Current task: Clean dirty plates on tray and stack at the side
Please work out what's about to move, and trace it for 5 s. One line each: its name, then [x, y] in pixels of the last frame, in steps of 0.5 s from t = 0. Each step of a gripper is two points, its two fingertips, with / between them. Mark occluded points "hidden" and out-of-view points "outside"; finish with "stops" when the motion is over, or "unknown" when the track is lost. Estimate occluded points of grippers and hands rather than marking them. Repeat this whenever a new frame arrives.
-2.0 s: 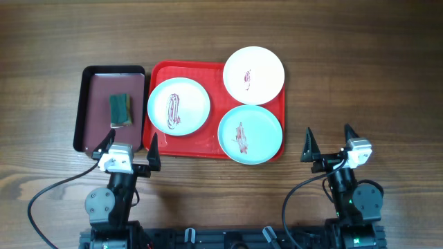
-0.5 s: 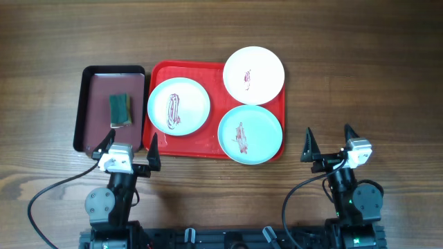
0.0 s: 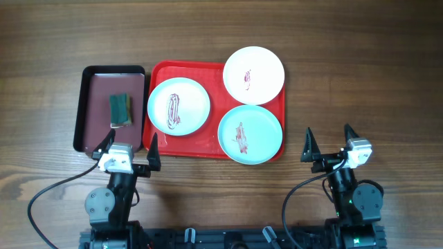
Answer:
robot's left gripper: [116, 129]/[154, 133] [116, 129]/[154, 133] [116, 129]/[154, 133] [116, 129]/[154, 133] [116, 129]/[154, 133] [116, 129]/[154, 133] [116, 129]/[154, 133] [116, 129]/[154, 133] [107, 124]/[147, 127] [98, 114]/[139, 112] [120, 110]/[153, 103]
robot's right gripper: [308, 128]/[344, 125] [308, 128]/[344, 125] [308, 128]/[344, 125] [308, 128]/[344, 125] [308, 128]/[344, 125] [308, 128]/[344, 125] [308, 128]/[344, 125] [308, 128]/[344, 125] [321, 120]/[364, 113] [301, 85]/[341, 67] [257, 60]/[273, 61]

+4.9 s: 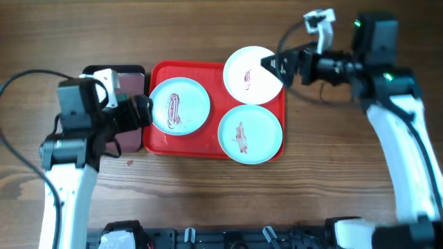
green sponge: [120, 110] [120, 110] [120, 110] [120, 110] [120, 110] [120, 110] [118, 108] [115, 103] [116, 101] [138, 97] [166, 99]
robot's left gripper: [116, 109]/[150, 102] [121, 111]/[154, 104] [91, 116]/[120, 101] [100, 114]/[124, 108] [105, 108]/[129, 106] [117, 110]/[126, 110] [122, 109]/[122, 109] [116, 102]/[116, 102] [115, 100]/[115, 100] [136, 95]/[136, 95] [173, 102]/[173, 102]
robot's right gripper: [261, 62]/[280, 56] [216, 86]/[242, 85] [208, 95]/[231, 94] [207, 96]/[229, 95] [207, 96]/[229, 95] [206, 97]/[231, 96] [207, 98]/[232, 98] [209, 102]/[227, 102] [205, 102]/[216, 103] [203, 107]/[204, 107] [208, 108]/[208, 108]

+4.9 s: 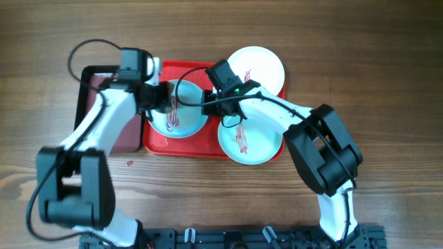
green sponge: [165, 98] [173, 103] [176, 105] [177, 107] [184, 112] [183, 114] [180, 118] hidden hidden hidden hidden
robot's left gripper: [167, 97]/[167, 97] [175, 108]/[175, 108] [176, 104]/[176, 104] [178, 111]/[178, 111] [186, 114]/[186, 114] [174, 121]/[174, 121] [175, 122]/[175, 122] [167, 121]/[167, 121] [169, 125]/[169, 125] [177, 116]/[177, 116] [201, 128]/[202, 128]

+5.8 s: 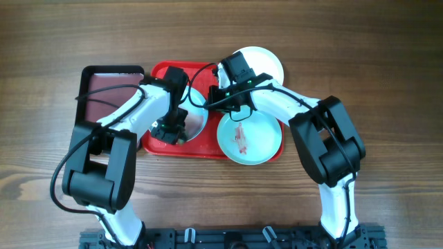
green sponge: [177, 134] [179, 112] [183, 96] [196, 104] [162, 112] [182, 109] [184, 109] [173, 113] [187, 112] [178, 103] [188, 104]
robot's left gripper: [175, 139]/[175, 139] [162, 113]/[162, 113] [191, 97]/[191, 97] [196, 106]/[196, 106] [152, 108]/[152, 108] [187, 117]/[187, 117] [182, 98]/[183, 98] [170, 124]/[170, 124] [194, 111]/[194, 111] [167, 106]/[167, 106] [187, 123]/[187, 123]

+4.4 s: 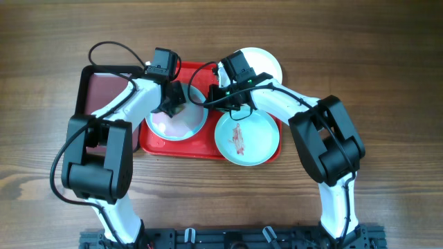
green sponge: [176, 102] [186, 103] [197, 104] [169, 113] [194, 111] [176, 100] [204, 118] [172, 95] [167, 92] [159, 82] [156, 85]
light blue plate: [176, 111] [177, 110] [177, 109] [176, 112] [177, 107] [177, 107] [183, 110] [179, 104] [182, 108] [198, 92] [209, 78]
robot's left gripper: [171, 102]/[171, 102] [175, 121]/[176, 121] [197, 105]/[197, 105] [166, 113]/[167, 113] [200, 111]/[200, 111] [172, 100]/[172, 100] [209, 114]/[209, 114] [168, 93]/[168, 93] [169, 84]/[169, 84] [161, 77]/[162, 77] [151, 79]/[151, 79]
robot's right gripper: [205, 106]/[206, 106] [205, 105]/[205, 105] [206, 104]/[206, 104] [206, 104]/[206, 104] [206, 104]/[206, 104] [206, 104]/[206, 104] [209, 102]/[209, 102] [208, 102]/[208, 102] [207, 108]/[207, 108] [231, 90]/[231, 90] [241, 80]/[241, 80]

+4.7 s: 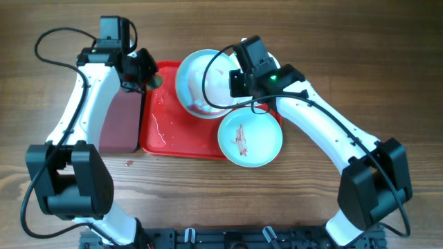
green sponge: [154, 81] [157, 88] [161, 95] stops
light blue plate: [209, 84] [208, 75] [208, 65] [214, 67] [229, 68] [303, 74] [333, 93] [330, 100] stops
teal plate with red smear: [250, 137] [250, 137] [250, 137] [250, 137] [250, 137] [250, 137] [250, 137] [250, 137] [250, 137] [244, 137] [217, 133]
robot's left gripper: [153, 73]/[153, 73] [152, 88]/[152, 87] [160, 89]/[160, 89] stops
robot's right gripper: [240, 81]/[240, 81] [239, 75]/[239, 75] [228, 68]/[229, 68] [229, 68]/[229, 68] [253, 70]/[253, 70] [357, 77]/[357, 78] [359, 111]/[359, 112] [323, 110]/[337, 119] [278, 130]/[291, 133] [281, 139]/[282, 139] [240, 129]/[240, 129]

